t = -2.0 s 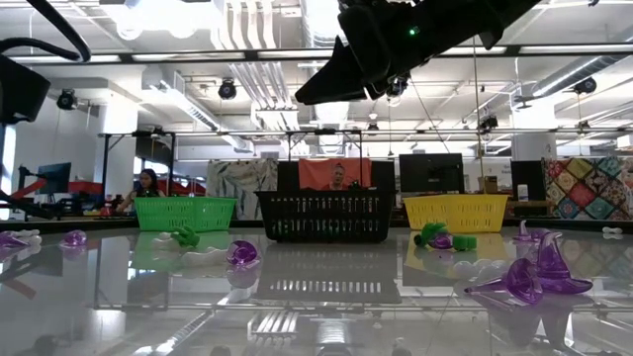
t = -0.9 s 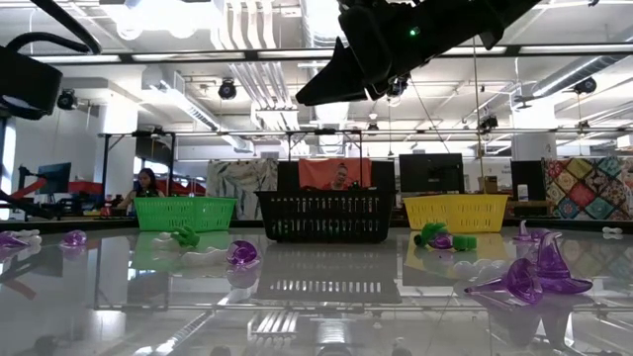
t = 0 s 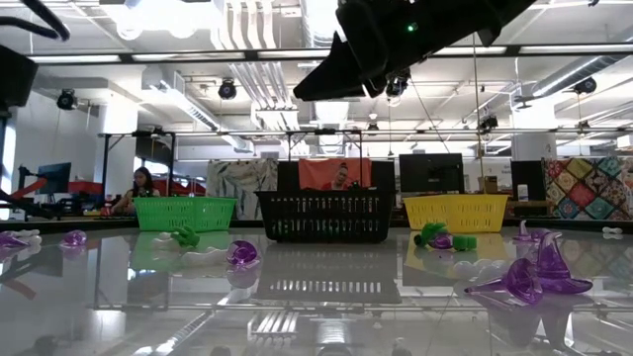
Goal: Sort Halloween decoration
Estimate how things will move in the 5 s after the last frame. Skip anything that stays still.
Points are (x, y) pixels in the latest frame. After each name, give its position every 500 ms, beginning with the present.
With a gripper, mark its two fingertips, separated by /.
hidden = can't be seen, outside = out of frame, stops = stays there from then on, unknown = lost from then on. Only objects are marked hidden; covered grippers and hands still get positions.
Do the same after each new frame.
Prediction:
robot's left gripper: outside outside (83, 100)/(83, 100) outside outside outside outside outside outside outside (233, 9)/outside
robot's right gripper: (296, 94)/(301, 97) (292, 86)/(298, 89) (294, 93)/(298, 97) (274, 24)/(272, 41) (272, 36)/(274, 48) outside outside outside outside (292, 81)/(292, 82) (312, 115)/(312, 115)

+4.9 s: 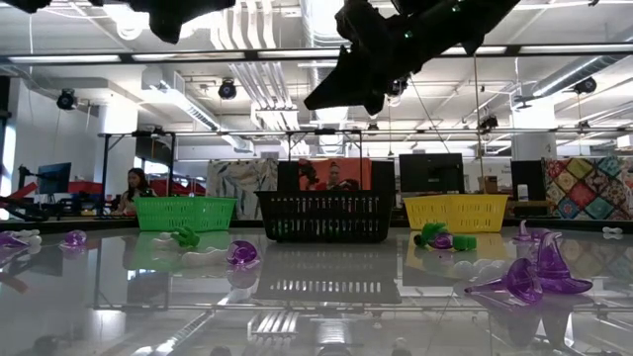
robot's left gripper: (233, 1)/outside (238, 23)/(235, 9) (248, 49)/(248, 42) (231, 20)/(231, 11) (203, 7)/(205, 1) (195, 4)/outside (195, 7)/(198, 1) stops
robot's right gripper: (307, 107)/(307, 108) (324, 145)/(324, 145) (315, 153)/(315, 153) (305, 159)/(305, 159) (323, 193)/(323, 193) (308, 199)/(308, 199) (307, 216)/(303, 214) (310, 218)/(305, 216) stops

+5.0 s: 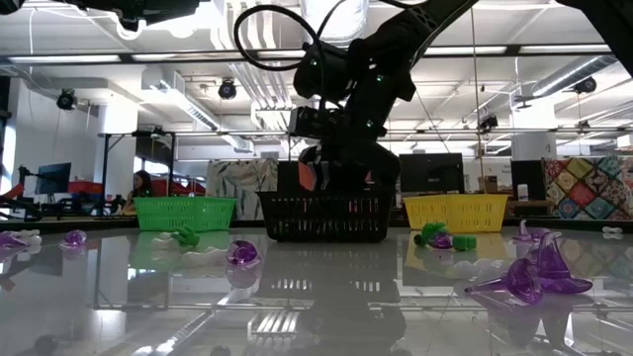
robot's left gripper: (195, 9)/(198, 3) outside outside outside (175, 0)/outside stops
robot's right gripper: (313, 219)/(309, 218) (314, 188)/(315, 188) (306, 182)/(307, 182) (320, 209)/(321, 209) (321, 210)/(322, 210) (323, 213)/(323, 213) (319, 211)/(320, 211) (322, 215)/(323, 215) (318, 194)/(318, 194) (314, 204)/(311, 203) (321, 219)/(316, 217)

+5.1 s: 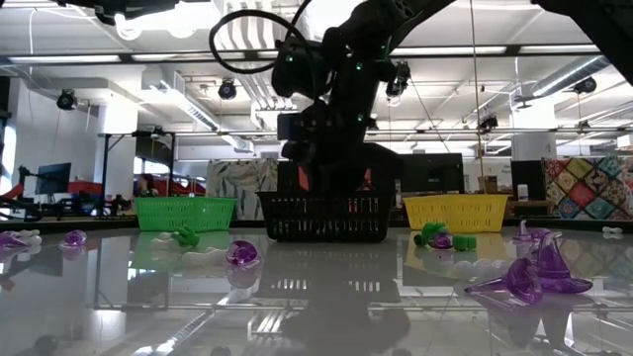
robot's left gripper: (175, 5)/(179, 0) (175, 5)/(179, 0) (175, 5)/(179, 1) (175, 6)/(179, 2) (175, 6)/(179, 2) (175, 6)/(179, 1) (178, 10)/(181, 3) (183, 16)/(187, 8) (189, 17)/(193, 8) (209, 48)/(212, 35) (180, 154)/(186, 144)
robot's right gripper: (319, 223)/(314, 221) (321, 236)/(316, 234) (321, 236)/(317, 235) (319, 225)/(319, 225) (317, 215)/(317, 215) (300, 153)/(300, 153) (320, 125)/(320, 125) (422, 169)/(422, 169) (429, 184)/(436, 185) (398, 132)/(406, 138) (392, 114)/(396, 120)

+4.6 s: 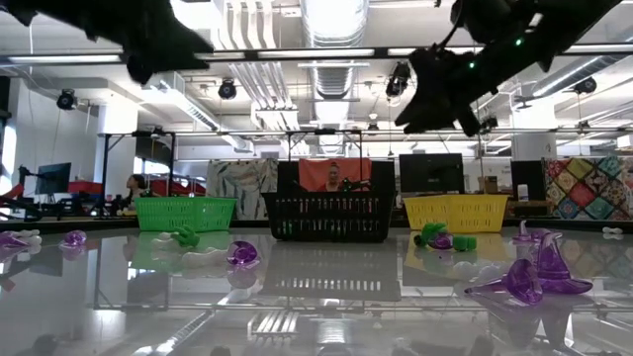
white toy bone: (166, 237) (166, 237) (166, 237) (166, 237) (166, 237) (166, 237) (175, 225) (217, 162) (266, 85) (279, 72) (255, 125)
robot's left gripper: (208, 70)/(211, 57) (175, 171)/(180, 165) (168, 204)/(167, 212) (171, 218)/(171, 227) (167, 223)/(168, 229) (163, 234)/(163, 237) (163, 236)/(163, 236) (216, 155)/(216, 155) (265, 71)/(265, 71) (281, 72)/(281, 72) (254, 112)/(254, 112)
robot's right gripper: (396, 124)/(403, 130) (392, 112)/(396, 119) (392, 110)/(395, 116) (391, 111)/(395, 116) (389, 105)/(392, 111) (388, 104)/(392, 110) (388, 104)/(392, 110) (379, 90)/(381, 96) (317, 73)/(320, 79) (288, 63)/(290, 70) (288, 86)/(291, 93)

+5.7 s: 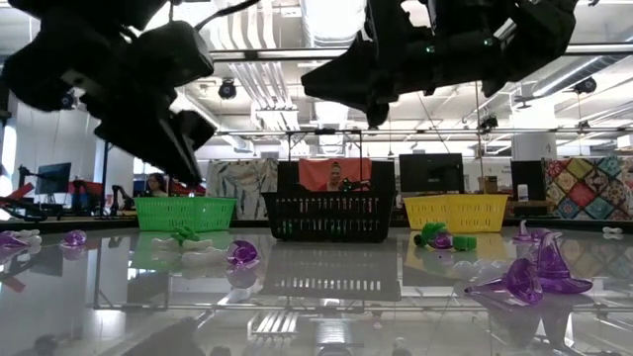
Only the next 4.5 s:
white toy bone: (197, 244) (197, 245) hidden hidden (245, 42) hidden hidden hidden hidden hidden
white toy bone: (165, 244) (165, 244) (137, 242) (115, 240) stops
robot's left gripper: (193, 187)/(189, 186) (204, 228)/(195, 230) (205, 247)/(200, 250) (216, 213)/(216, 213) (246, 35)/(246, 35) (251, 4)/(251, 4) outside (296, 3)/(296, 3) (296, 8)/(296, 8) (296, 17)/(295, 5)
robot's right gripper: (302, 84)/(304, 90) (303, 86)/(304, 93) (303, 87)/(305, 94) (303, 87)/(305, 93) (303, 77)/(304, 84) (289, 31)/(291, 39) (285, 18)/(287, 33) (284, 10)/(284, 19) (284, 17)/(284, 18) (284, 19)/(284, 20)

